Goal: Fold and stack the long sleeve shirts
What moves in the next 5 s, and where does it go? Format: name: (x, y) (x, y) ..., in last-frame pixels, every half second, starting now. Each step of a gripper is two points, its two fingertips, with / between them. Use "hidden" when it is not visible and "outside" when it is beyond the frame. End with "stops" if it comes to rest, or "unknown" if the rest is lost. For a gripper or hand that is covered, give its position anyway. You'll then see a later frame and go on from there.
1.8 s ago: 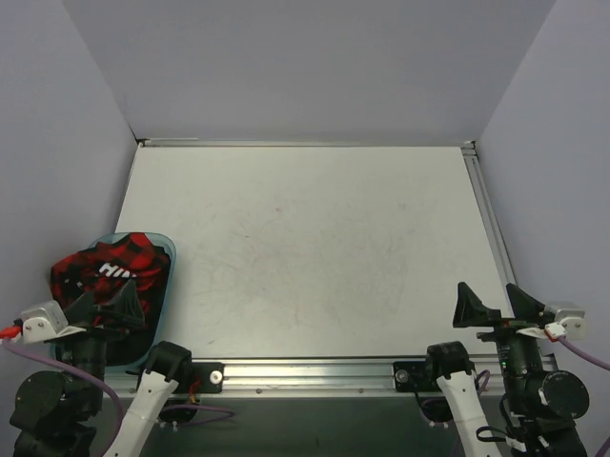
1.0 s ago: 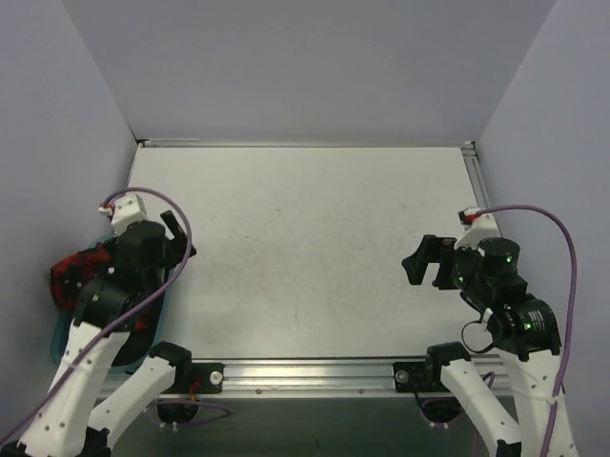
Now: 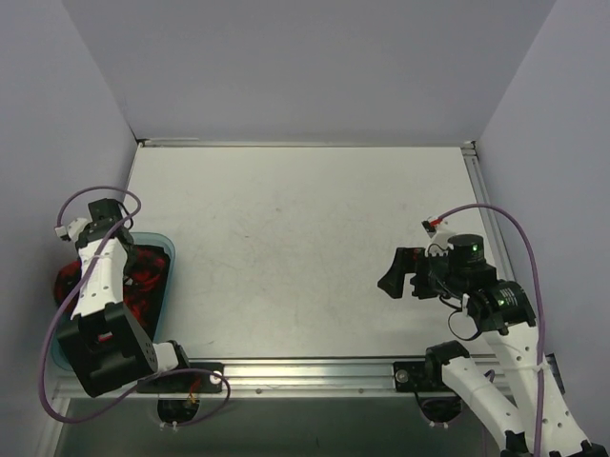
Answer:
red and black plaid shirt: (113, 284) (142, 246) (249, 159) (319, 244) (332, 274) (332, 274) (332, 274) (329, 285) (328, 289) (328, 289) (328, 278)
left gripper: (116, 271)/(130, 269) (145, 189)/(151, 191) (261, 128)/(265, 133) (272, 226)/(273, 246) (254, 248)/(260, 270) (240, 231)/(255, 255) (248, 218)/(266, 250) (252, 223)/(263, 256) (259, 225)/(269, 259) (269, 228)/(277, 263) (269, 236)/(272, 250)
right gripper: (383, 288)/(416, 297) (386, 289)/(417, 299) (393, 290)/(426, 303) (396, 293)/(427, 307) (360, 282)/(387, 290) (316, 266)/(339, 268) (309, 269)/(321, 273) (288, 330)/(295, 334) (327, 284)/(346, 290) (355, 236)/(381, 252) (365, 228)/(377, 236)

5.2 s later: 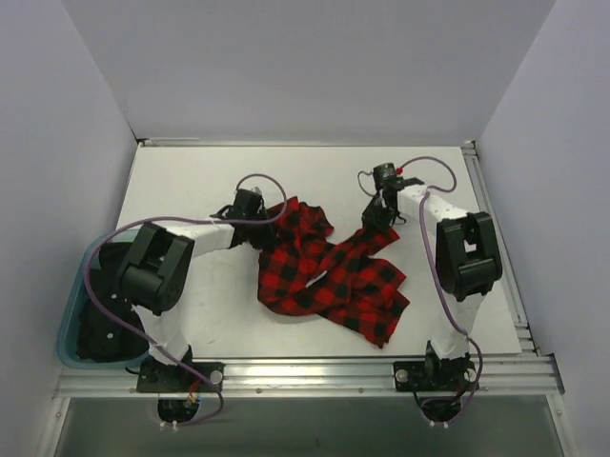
red and black plaid shirt: (328, 272) (310, 211) (295, 255) (294, 256) (294, 256) (296, 254) (298, 252) (298, 252) (298, 252) (298, 252) (299, 244)
left gripper: (268, 239)/(269, 244) (247, 192)/(247, 197) (232, 254)/(231, 260) (228, 258)/(231, 277) (226, 268)/(233, 292) (228, 288)/(228, 293) (225, 285)/(225, 289) (224, 285)/(224, 289) (224, 285)/(224, 289) (224, 285)/(224, 289) (222, 269)/(222, 274)
right gripper: (369, 227)/(374, 229) (391, 166)/(393, 171) (380, 273)/(383, 278) (360, 251)/(377, 257) (341, 235)/(365, 244) (372, 235)/(378, 239) (388, 224)/(400, 231) (366, 208)/(391, 224) (354, 203)/(377, 217) (341, 198)/(364, 209) (344, 182)/(361, 190)

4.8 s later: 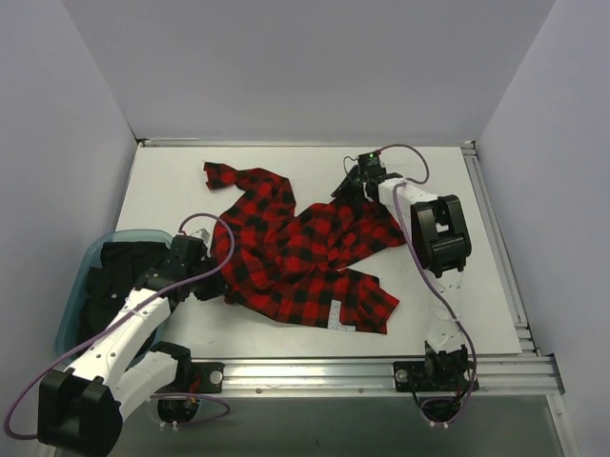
red and black plaid shirt: (298, 252) (301, 231) (291, 227) (291, 246) (291, 247) (293, 247) (303, 249) (301, 242) stops
left gripper: (224, 285)/(224, 289) (219, 247)/(219, 251) (213, 255)/(213, 259) (207, 242)/(220, 277) (228, 237)/(251, 250) (250, 229)/(277, 224) (271, 204)/(275, 202) (259, 192)/(267, 188) (251, 175)/(274, 177) (245, 170)/(255, 206) (237, 206)/(243, 243)
right gripper: (334, 195)/(356, 205) (360, 161)/(370, 167) (392, 194)/(395, 199) (367, 275)/(388, 283) (330, 286)/(349, 295) (307, 299)/(320, 308) (343, 323)/(348, 326) (350, 334)/(355, 335) (306, 318)/(314, 325) (346, 254)/(368, 270) (381, 235)/(405, 253)

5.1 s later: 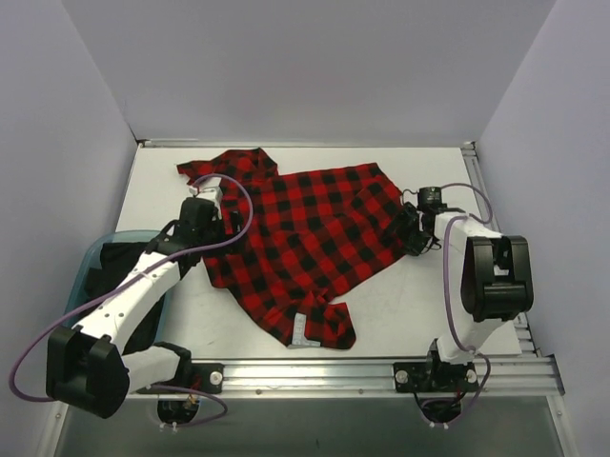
red and black plaid shirt: (298, 241) (309, 247) (319, 253) (322, 254) (322, 254) (323, 255) (324, 257) (323, 257) (325, 255) stops
left gripper: (235, 213)/(240, 249) (232, 212)/(237, 249) (229, 211)/(233, 249) (238, 209)/(241, 245) (247, 210)/(250, 243) (240, 232)/(249, 255) (239, 250)/(245, 268) (254, 210)/(259, 210) (254, 185)/(261, 200) (254, 161)/(264, 190) (252, 238)/(254, 265)
right gripper: (386, 235)/(410, 254) (396, 262)/(419, 286) (406, 289)/(429, 317) (400, 253)/(423, 276) (397, 211)/(421, 230) (424, 224)/(445, 247) (416, 218)/(441, 240) (386, 186)/(409, 204) (393, 186)/(418, 205) (401, 186)/(426, 206) (384, 249)/(412, 268)

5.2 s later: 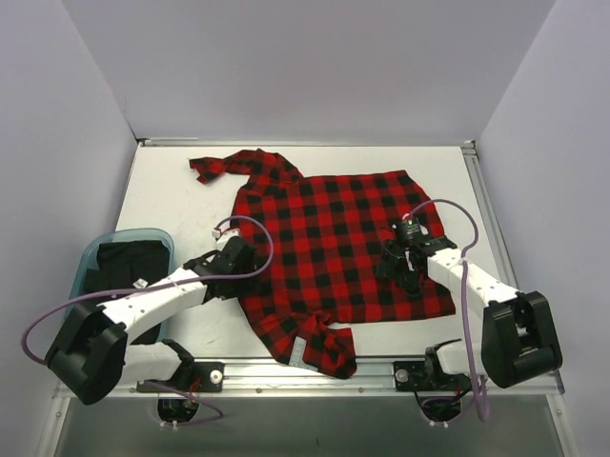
red and black plaid shirt: (328, 252) (326, 251) (322, 249) (322, 249) (322, 249) (322, 249) (323, 250) (323, 250) (323, 250) (319, 246) (317, 239)
left gripper: (251, 267)/(251, 292) (244, 273)/(244, 278) (235, 266)/(236, 278) (243, 273)/(243, 299) (239, 278)/(238, 303) (241, 280)/(239, 304) (244, 282)/(240, 303) (243, 288)/(240, 302) (240, 294)/(239, 299) (234, 291)/(233, 296) (234, 273)/(232, 277)
right gripper: (377, 271)/(406, 290) (380, 271)/(408, 287) (395, 275)/(421, 293) (419, 291)/(443, 317) (423, 290)/(447, 326) (427, 294)/(449, 328) (429, 298)/(444, 322) (430, 302)/(437, 315) (429, 301)/(433, 307) (437, 277)/(440, 282) (434, 260)/(437, 265)

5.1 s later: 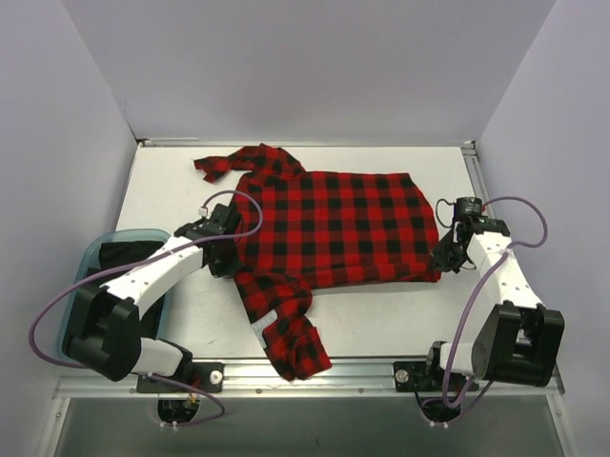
red and black plaid shirt: (316, 238) (315, 236) (315, 236) (315, 236) (315, 236) (315, 235) (317, 229) (319, 223) stops
left gripper: (234, 268)/(232, 272) (237, 261)/(235, 265) (248, 229)/(253, 254) (227, 213)/(232, 252) (217, 232)/(223, 269) (211, 231)/(217, 268) (211, 231)/(218, 268) (212, 231)/(219, 269) (217, 235)/(226, 271) (222, 236)/(229, 272) (222, 236)/(229, 272)
right gripper: (433, 257)/(437, 262) (428, 244)/(432, 249) (419, 230)/(448, 255) (336, 273)/(359, 293) (293, 331)/(322, 350) (280, 326)/(310, 339) (290, 250)/(306, 257) (299, 183)/(304, 185) (305, 163)/(310, 166) (307, 153)/(313, 160) (311, 176)/(325, 199)

